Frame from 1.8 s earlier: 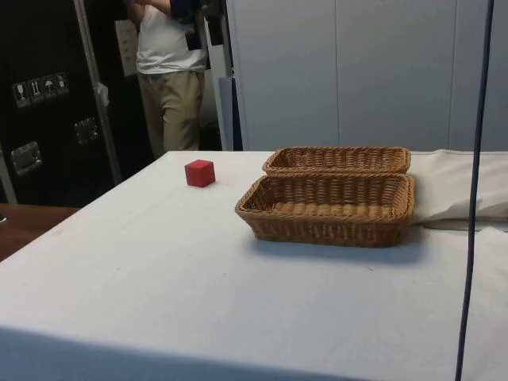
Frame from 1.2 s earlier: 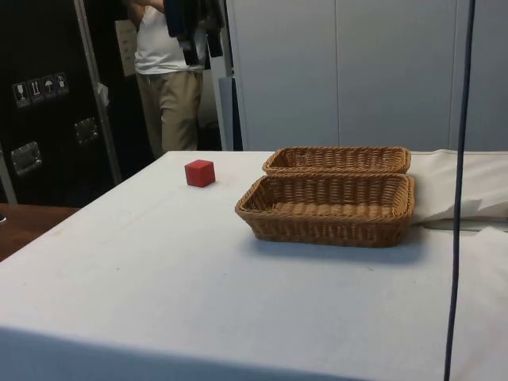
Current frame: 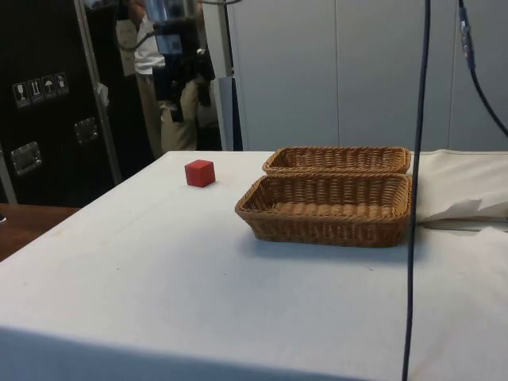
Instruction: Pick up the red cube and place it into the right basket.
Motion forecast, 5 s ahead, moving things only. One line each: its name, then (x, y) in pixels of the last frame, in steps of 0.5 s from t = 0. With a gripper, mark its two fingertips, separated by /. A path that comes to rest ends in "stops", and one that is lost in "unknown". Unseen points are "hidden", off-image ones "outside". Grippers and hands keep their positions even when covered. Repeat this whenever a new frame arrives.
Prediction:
red cube: (200, 173) (200, 173) (200, 173) (200, 173) (200, 173) (200, 173) (201, 172) (203, 170) (212, 153) (224, 132) (240, 119)
black robot gripper: (178, 121)/(206, 105) (183, 140)/(211, 122) (186, 153)/(213, 137) (190, 164)/(216, 148) (189, 172)/(213, 157) (188, 176)/(211, 162) (193, 176)/(207, 164) (196, 174)/(210, 162) (205, 156)/(219, 145) (217, 135)/(230, 125) (233, 122)/(246, 113)

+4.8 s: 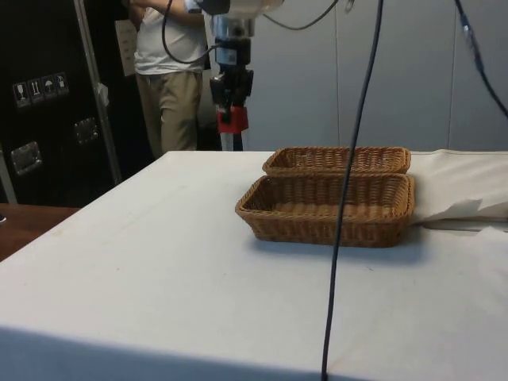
red cube: (233, 120) (250, 118) (268, 117) (289, 129) (310, 145) (321, 154) (322, 162) stops
black robot gripper: (226, 122)/(239, 113) (244, 120)/(257, 112) (262, 119)/(274, 111) (284, 132)/(295, 123) (306, 149)/(315, 138) (317, 158)/(326, 147) (317, 161)/(330, 147) (306, 155)/(322, 142) (286, 149)/(302, 137) (263, 144)/(280, 133) (256, 142)/(271, 131)

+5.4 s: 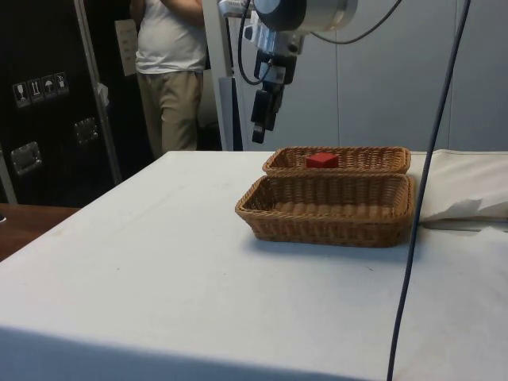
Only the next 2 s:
black robot gripper: (257, 142)/(268, 130) (242, 141)/(252, 129) (228, 144)/(237, 131) (223, 147)/(231, 132) (220, 149)/(227, 133)

